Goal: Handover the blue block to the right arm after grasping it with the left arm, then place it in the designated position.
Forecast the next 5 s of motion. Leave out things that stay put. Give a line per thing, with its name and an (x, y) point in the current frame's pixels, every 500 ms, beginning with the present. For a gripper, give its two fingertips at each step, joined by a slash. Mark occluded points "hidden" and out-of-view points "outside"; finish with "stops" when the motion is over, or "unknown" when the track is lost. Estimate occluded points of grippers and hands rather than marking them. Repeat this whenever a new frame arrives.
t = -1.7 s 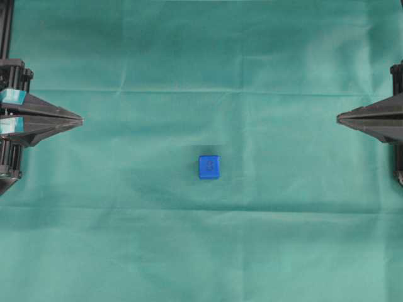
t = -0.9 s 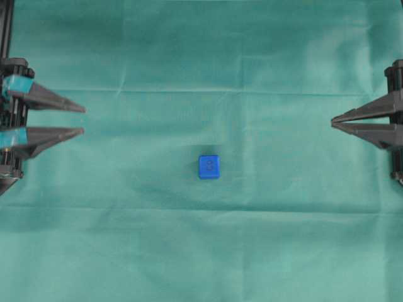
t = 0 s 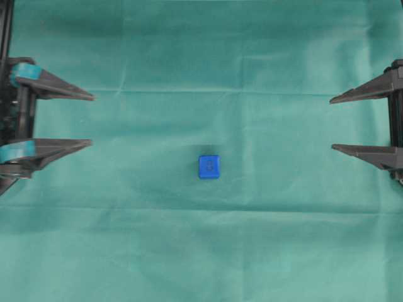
robot's left gripper: (97, 89)/(90, 149) (172, 97)/(169, 156) (219, 102)/(218, 161) (226, 115)/(227, 170) (227, 126)/(230, 177) (228, 128)/(232, 179) (232, 131)/(235, 182) (235, 146)/(237, 195) (233, 156)/(234, 201) (225, 150)/(228, 192) (225, 151)/(228, 191)
robot's right gripper: (340, 155)/(333, 97) (339, 155)/(331, 98) (337, 156)/(329, 99) (336, 156)/(329, 99) (335, 156)/(328, 100) (334, 157)/(327, 100) (334, 157)/(327, 100) (333, 157)/(326, 101) (330, 158)/(323, 102) stops

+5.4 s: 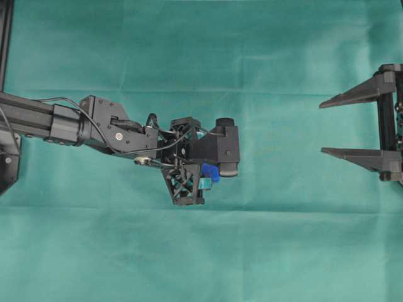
blue block: (210, 170) (210, 170) (210, 168) (213, 164) (216, 156) (216, 148) (216, 148) (214, 148) (189, 140) (179, 141) (179, 141)
robot's left gripper: (225, 165)/(227, 185) (225, 166)/(227, 185) (225, 160)/(227, 181) (230, 154)/(231, 178) (231, 143)/(232, 170) (231, 137)/(231, 165) (231, 137)/(231, 165) (229, 135)/(228, 164) (197, 126)/(195, 156) (187, 127)/(185, 156) (188, 127)/(185, 156)

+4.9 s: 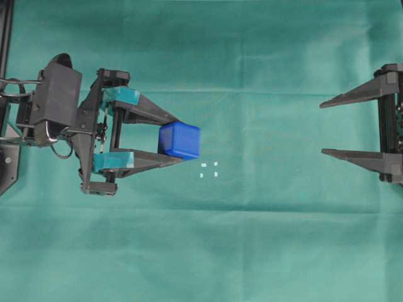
robot's right gripper: (330, 160)/(323, 103) (331, 162)/(325, 102) (327, 164)/(325, 109) (322, 177)/(322, 140) (321, 173)/(323, 138) (321, 173)/(323, 138) (320, 173)/(322, 138) (275, 177)/(269, 146) (211, 173)/(195, 149) (186, 173)/(166, 152) (186, 172)/(166, 152)

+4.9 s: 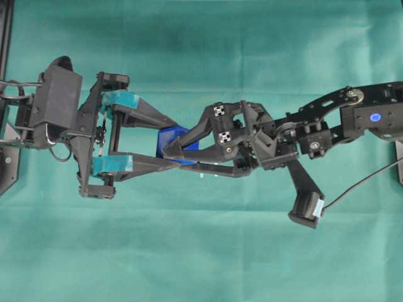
blue block: (178, 145) (177, 144) (177, 142) (177, 141) (176, 140) (176, 140) (196, 138) (211, 140) (217, 136) (223, 152) (229, 161)
robot's left gripper: (187, 132)/(184, 161) (187, 132)/(184, 160) (187, 131)/(184, 160) (187, 132)/(184, 160) (187, 120)/(180, 182) (187, 120)/(180, 182) (177, 118)/(169, 181) stops
robot's right gripper: (186, 173)/(166, 152) (184, 163)/(170, 149) (185, 160)/(170, 147) (185, 160)/(170, 147) (185, 159)/(170, 146) (185, 159)/(171, 146) (210, 157)/(198, 145) (228, 159)/(219, 146) (229, 157)/(219, 141) (234, 178)/(222, 149) (240, 185)/(231, 147)

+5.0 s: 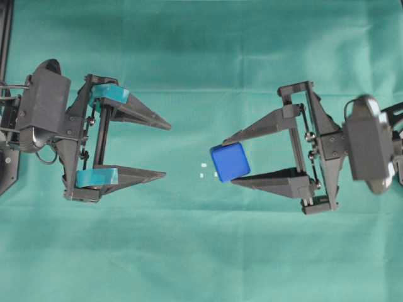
blue block: (230, 162) (230, 160) (230, 159) (228, 152) (235, 152) (241, 155) (241, 156) (236, 160) (223, 170) (208, 177) (200, 177)
robot's right gripper: (240, 185)/(231, 147) (239, 182)/(231, 144) (239, 182)/(232, 144) (236, 174)/(232, 138) (236, 172)/(237, 139) (243, 175)/(246, 144) (243, 176)/(245, 144) (238, 180)/(241, 149) (220, 193)/(222, 165) (205, 198)/(207, 171) (196, 197)/(198, 171)

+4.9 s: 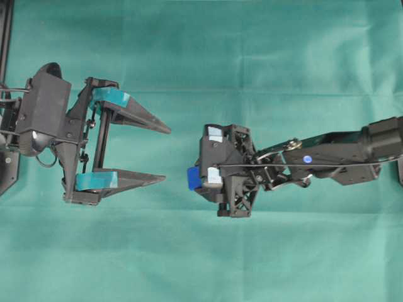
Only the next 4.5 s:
blue block: (200, 177) (198, 175) (198, 174) hidden hidden hidden (212, 169) stops
robot's right gripper: (197, 197)/(199, 171) (196, 193)/(198, 168) (196, 192)/(198, 167) (196, 190)/(197, 165) (195, 197)/(198, 157) (194, 185)/(199, 141) (198, 181)/(204, 135) (213, 182)/(217, 134) (236, 182)/(236, 133) (240, 184)/(239, 134)

